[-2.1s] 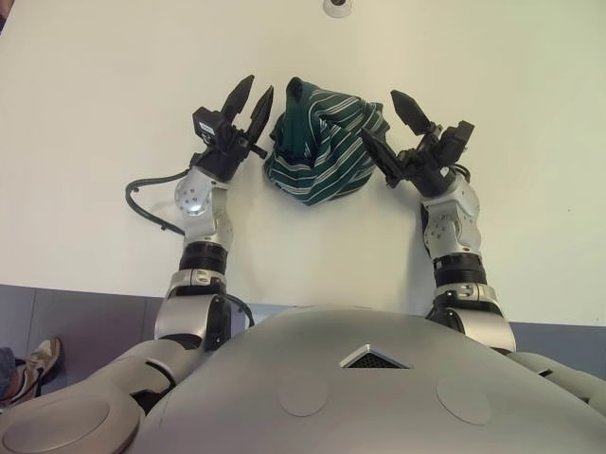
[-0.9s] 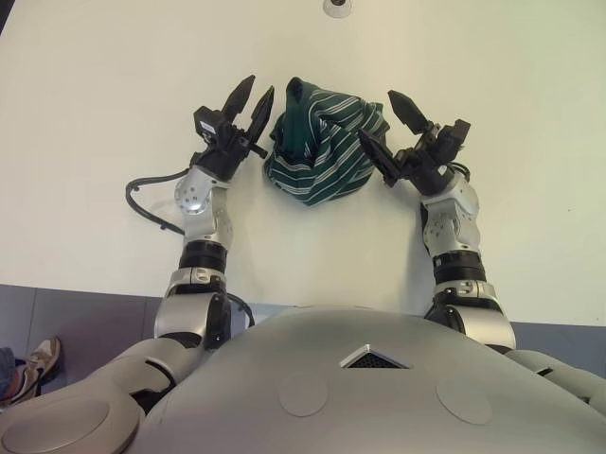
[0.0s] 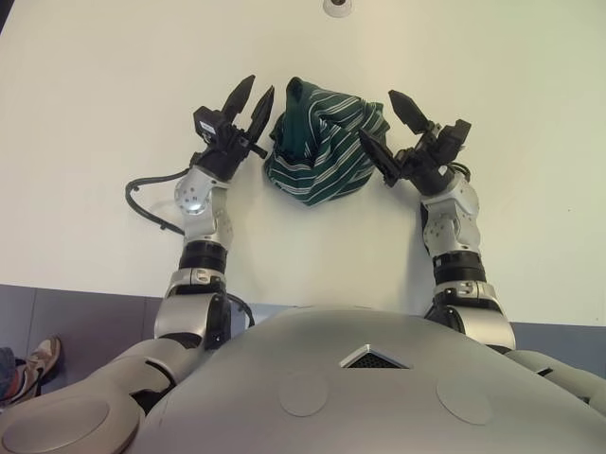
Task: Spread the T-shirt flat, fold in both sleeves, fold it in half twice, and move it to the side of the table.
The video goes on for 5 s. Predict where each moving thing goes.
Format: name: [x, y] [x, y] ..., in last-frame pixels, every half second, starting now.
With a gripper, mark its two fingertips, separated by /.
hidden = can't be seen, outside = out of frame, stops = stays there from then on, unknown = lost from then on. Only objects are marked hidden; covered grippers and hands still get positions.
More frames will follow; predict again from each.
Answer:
green striped T-shirt: [325, 144] [325, 144] [323, 156] [324, 156] [325, 159] [328, 170] stops
left gripper: [254, 75]/[274, 85] [255, 74]/[274, 83] [253, 72]/[272, 80] [253, 72]/[272, 80] [258, 75]/[277, 83] [265, 75]/[283, 84] stops
right gripper: [390, 91]/[359, 130] [455, 6]/[388, 61] [343, 86]/[327, 164] [360, 159]/[359, 221] [367, 39]/[350, 112] [364, 179]/[363, 249] [365, 127]/[353, 194] [364, 122]/[354, 162] [363, 142]/[362, 147] [359, 130]/[357, 139] [367, 152]/[367, 182]

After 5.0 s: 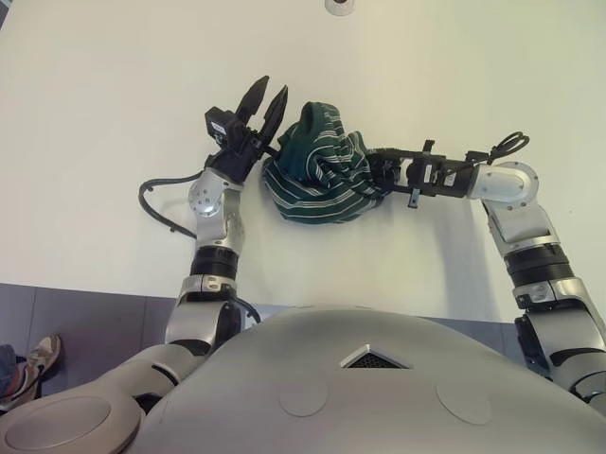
green striped T-shirt: [327, 170] [328, 170] [328, 170] [328, 170] [328, 170] [328, 170] [328, 170] [328, 170] [328, 169] [338, 158] [347, 160]
right gripper: [367, 152]/[367, 182] [384, 97]/[374, 121] [370, 133]/[364, 159] [362, 142]/[355, 165] [360, 131]/[354, 146] [360, 131]/[357, 141] [365, 134]/[359, 159] [363, 151]/[359, 168] [364, 148]/[362, 154] [399, 134]/[397, 142] [420, 150]/[417, 163]

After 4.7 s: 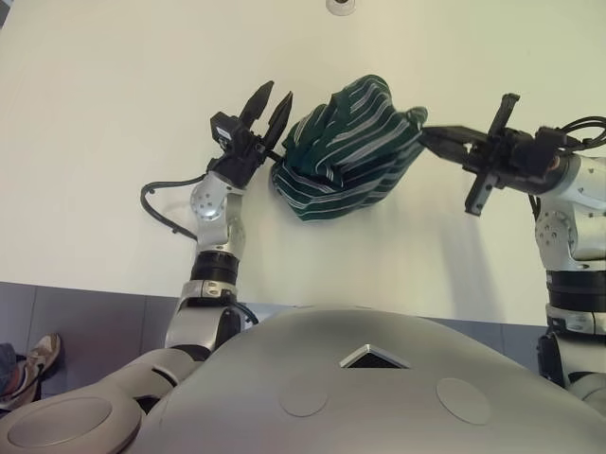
green striped T-shirt: [346, 151] [348, 166] [351, 180] [353, 195] stops
right gripper: [421, 129]/[419, 138] [419, 165]/[416, 180] [417, 201]/[414, 222] [415, 237]/[412, 264] [417, 203]/[413, 238] [419, 169]/[413, 211] [411, 160]/[405, 202] [409, 162]/[406, 181] [412, 159]/[409, 173] [408, 168]/[404, 192] [414, 147]/[406, 175]

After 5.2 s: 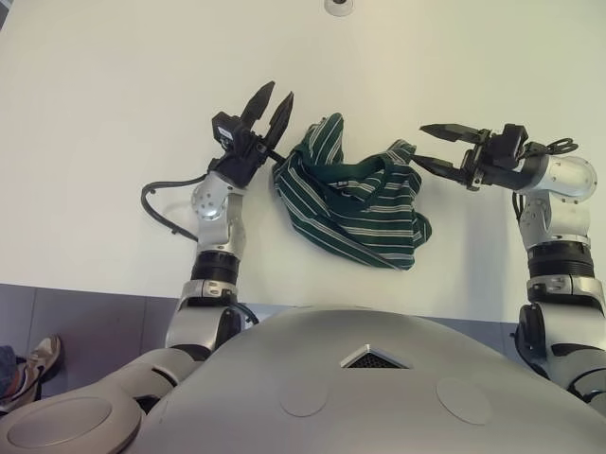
green striped T-shirt: [353, 195] [353, 195] [352, 195] [362, 177] [377, 137] [378, 118] [376, 123] stops
left gripper: [275, 81]/[294, 92] [274, 81]/[293, 91] [274, 80]/[293, 91] [274, 80]/[293, 91] [275, 80]/[294, 90] [273, 84]/[291, 97] [267, 97]/[281, 117] [278, 99]/[284, 121] [309, 93]/[312, 118] [319, 98]/[321, 123] [316, 97]/[317, 122]
right gripper: [419, 128]/[410, 156] [411, 154]/[405, 177] [403, 180]/[400, 198] [418, 131]/[415, 138] [451, 66]/[448, 73] [470, 102]/[468, 108] [463, 133]/[461, 138] [456, 141]/[454, 145] [451, 142]/[449, 147] [448, 141]/[446, 146] [446, 140]/[444, 146]

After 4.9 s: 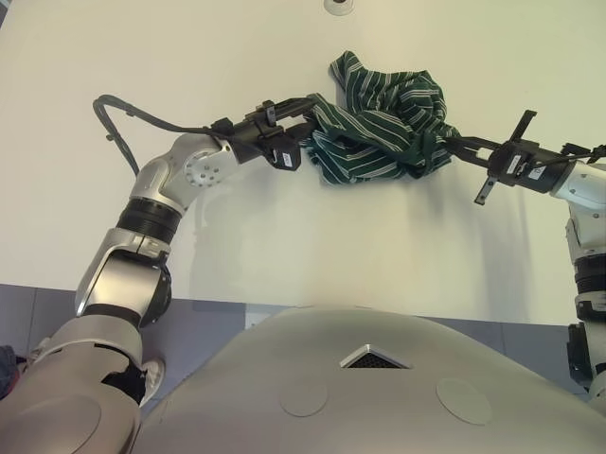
green striped T-shirt: [375, 124] [375, 124] [375, 123] [374, 121] [366, 89] [348, 98] [337, 76] [330, 18] [316, 9] [320, 12] [330, 15]
left gripper: [316, 100]/[318, 125] [313, 83]/[312, 109] [318, 87]/[314, 105] [317, 80]/[314, 91] [256, 31]/[261, 39] [163, 0]/[177, 16] [156, 0]/[167, 5] outside outside outside outside
right gripper: [447, 140]/[445, 146] [441, 141]/[439, 147] [441, 141]/[439, 146] [442, 133]/[441, 138] [499, 52]/[493, 61] [558, 23]/[548, 37] [512, 9]/[504, 13] outside outside outside outside

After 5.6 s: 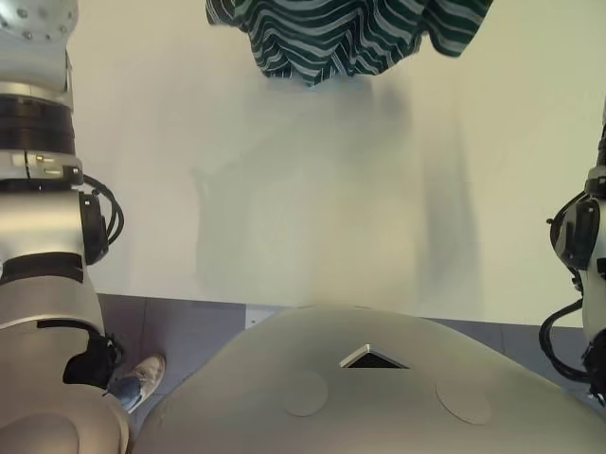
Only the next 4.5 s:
green striped T-shirt: [341, 19] [341, 96] [336, 150] [337, 166] [337, 166] [337, 166] [321, 164] [282, 156] [295, 163] [294, 161]
left gripper: outside [281, 99]/[281, 109] [298, 234]/[297, 242] [266, 242]/[265, 252] [253, 245]/[248, 274] [201, 90]/[232, 144] [224, 130]/[232, 167] [175, 107]/[184, 144] [210, 149]/[217, 189] [203, 143]/[208, 180]
right gripper: outside [423, 112]/[422, 120] [390, 245]/[390, 251] [392, 270]/[393, 276] [396, 258]/[407, 300] [453, 124]/[431, 177] [455, 121]/[436, 165] [440, 144]/[426, 184] [440, 115]/[419, 164] [402, 149]/[396, 187]

